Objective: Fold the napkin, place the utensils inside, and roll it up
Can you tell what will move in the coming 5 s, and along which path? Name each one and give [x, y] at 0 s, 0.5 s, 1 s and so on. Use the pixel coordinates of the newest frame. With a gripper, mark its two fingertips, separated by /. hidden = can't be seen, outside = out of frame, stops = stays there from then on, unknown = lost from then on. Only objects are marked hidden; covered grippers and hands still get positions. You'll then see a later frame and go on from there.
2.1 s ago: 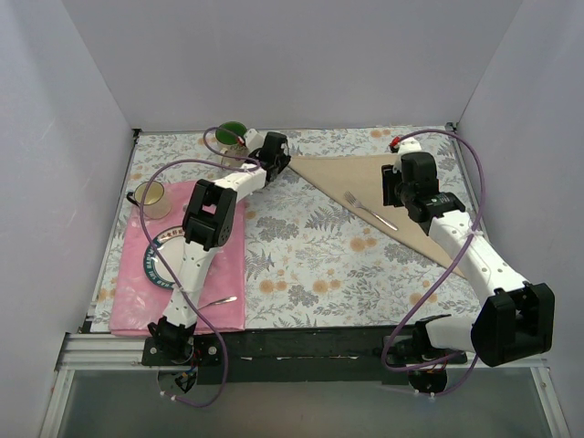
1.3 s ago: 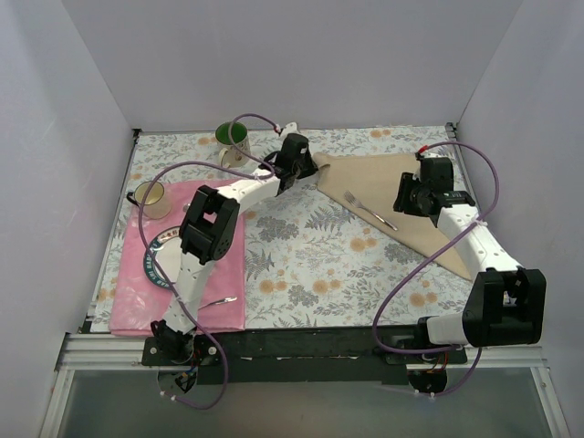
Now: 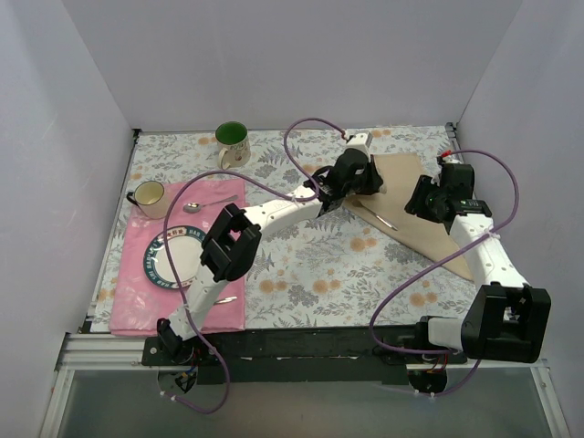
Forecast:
tan cloth napkin: [405, 203] [405, 203] [405, 203] [405, 203] [405, 203] [405, 203] [405, 203] [405, 203] [403, 202] [398, 199] [392, 196]
robot's left gripper: [381, 181]/[383, 181] [385, 194]/[386, 194] [394, 200]/[396, 200] [397, 208]/[399, 208] [391, 217]/[407, 218] [372, 207]/[390, 205] [333, 207]/[353, 209] [326, 209]/[345, 211] [322, 213]/[342, 214] stops
robot's right gripper: [407, 207]/[419, 211] [407, 209]/[420, 213] [407, 210]/[420, 214] [409, 212]/[422, 216] [412, 214]/[426, 220] [449, 255]/[461, 271] [463, 271]/[470, 288] [467, 270]/[471, 281] [464, 271]/[464, 271] [424, 199]/[424, 199] [383, 188]/[383, 188]

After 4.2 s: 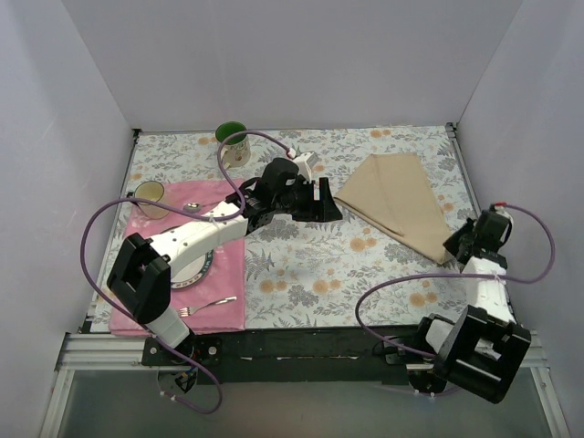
tan cloth napkin: [401, 201] [395, 198] [389, 195] [383, 193] stops
robot's left gripper: [322, 215]/[341, 215] [320, 217]/[339, 216] [320, 216]/[339, 215] [319, 215]/[338, 214] [319, 217]/[337, 215] [317, 217]/[337, 215] [324, 201]/[348, 197] [322, 198]/[345, 195] [324, 196]/[344, 192] [316, 205]/[337, 200] [313, 201]/[334, 195]
robot's right gripper: [450, 242]/[450, 242] [405, 190]/[405, 190] [374, 189]/[374, 189] [361, 188]/[361, 188] [353, 194]/[353, 194] [347, 198]/[347, 197] [373, 179]/[388, 179] [401, 208]/[414, 211] [382, 212]/[388, 213] [379, 208]/[383, 209] [373, 208]/[376, 208]

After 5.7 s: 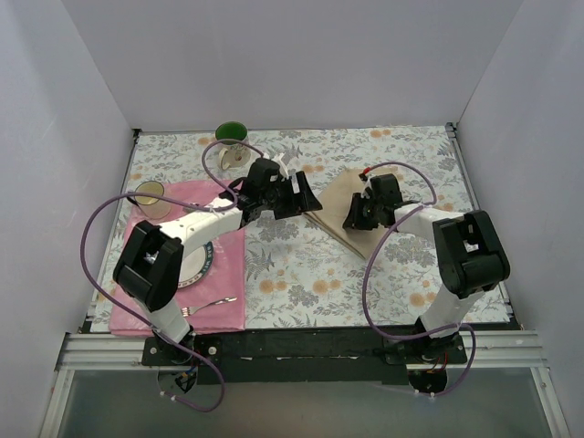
robot's left gripper: [301, 212]/[322, 207] [311, 241]/[325, 229] [323, 245]/[333, 235] [328, 239]/[336, 230] [329, 237]/[335, 230] [332, 235]/[334, 232] [332, 234]/[334, 232] [334, 233]/[336, 231] [333, 234]/[334, 233] [326, 236]/[332, 228] [298, 228]/[313, 210]
robot's right gripper: [345, 225]/[348, 225] [356, 200]/[369, 200] [368, 218]/[381, 216] [367, 223]/[380, 221] [360, 235]/[376, 230] [346, 237]/[363, 225] [340, 245]/[351, 232] [338, 245]/[348, 232] [341, 239]/[349, 230] [342, 231]/[342, 231] [332, 232]/[332, 232]

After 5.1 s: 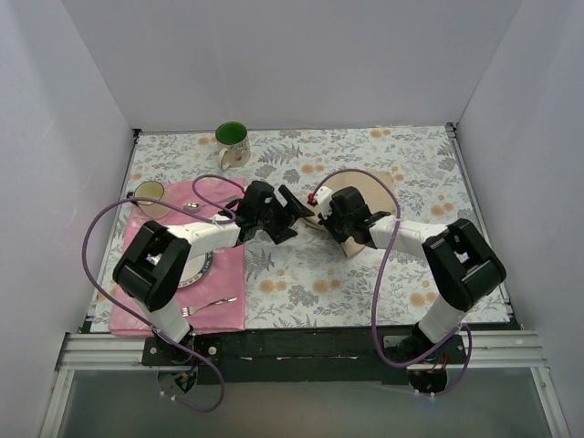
robot's left gripper: [296, 232]/[313, 213] [299, 241]/[316, 219] [303, 236]/[315, 219] [304, 229]/[310, 223] [304, 229]/[308, 225] [304, 229]/[309, 225] [303, 228]/[304, 227] [305, 217]/[306, 216] [299, 221]/[311, 214] [293, 222]/[308, 216] [297, 232]/[310, 225]
robot's right gripper: [330, 232]/[330, 232] [327, 235]/[327, 235] [327, 236]/[327, 236] [326, 239]/[326, 239] [324, 256]/[333, 247] [335, 255]/[341, 248] [337, 252]/[337, 252] [331, 251]/[331, 251] [326, 254]/[332, 250] [332, 244]/[341, 238] [349, 239]/[352, 238]

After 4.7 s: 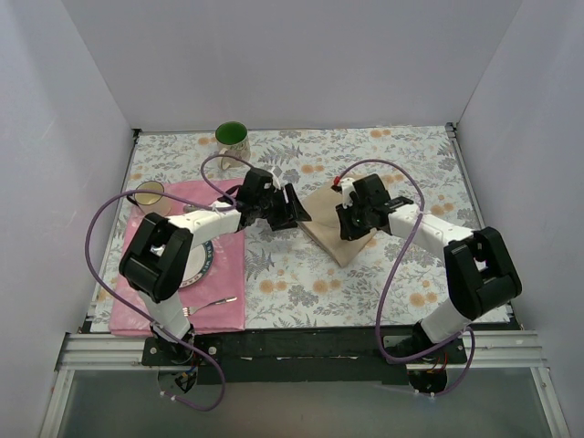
robot's left gripper: [297, 225]/[310, 218] [292, 234]/[304, 225] [282, 223]/[289, 211] [286, 230]/[294, 218] [288, 230]/[295, 219] [286, 234]/[295, 222] [296, 243]/[304, 234] [311, 252]/[316, 246] [317, 242]/[320, 239] [321, 235]/[324, 232] [322, 231]/[325, 229]
robot's right gripper: [342, 236]/[344, 235] [349, 238]/[357, 234] [319, 232]/[331, 222] [324, 249]/[333, 239] [324, 246]/[329, 240] [324, 243]/[324, 243] [324, 242]/[324, 242] [325, 241]/[325, 241] [328, 238]/[328, 238] [328, 239]/[328, 239] [328, 232]/[335, 229]

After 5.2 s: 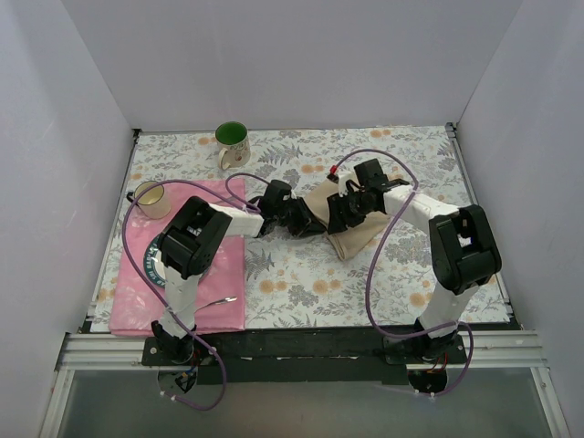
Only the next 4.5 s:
tan cloth napkin: [349, 211] [350, 207] [350, 206] [350, 204] [349, 203] [346, 204] [346, 205] [344, 207] [339, 211] [337, 211]
robot's left gripper: [323, 230]/[326, 228] [325, 229]/[327, 227] [325, 229]/[327, 226] [325, 228]/[327, 226] [321, 232]/[327, 226] [287, 221]/[301, 205] [271, 215]/[282, 202] [267, 216]/[278, 200] [267, 221]/[277, 207] [286, 231]/[292, 223]
robot's right gripper: [328, 232]/[336, 227] [326, 251]/[344, 234] [342, 252]/[350, 242] [346, 245]/[346, 245] [345, 242]/[345, 242] [328, 245]/[344, 231] [316, 235]/[327, 224] [320, 230]/[324, 225] [312, 233]/[312, 233] [315, 229]/[315, 229]

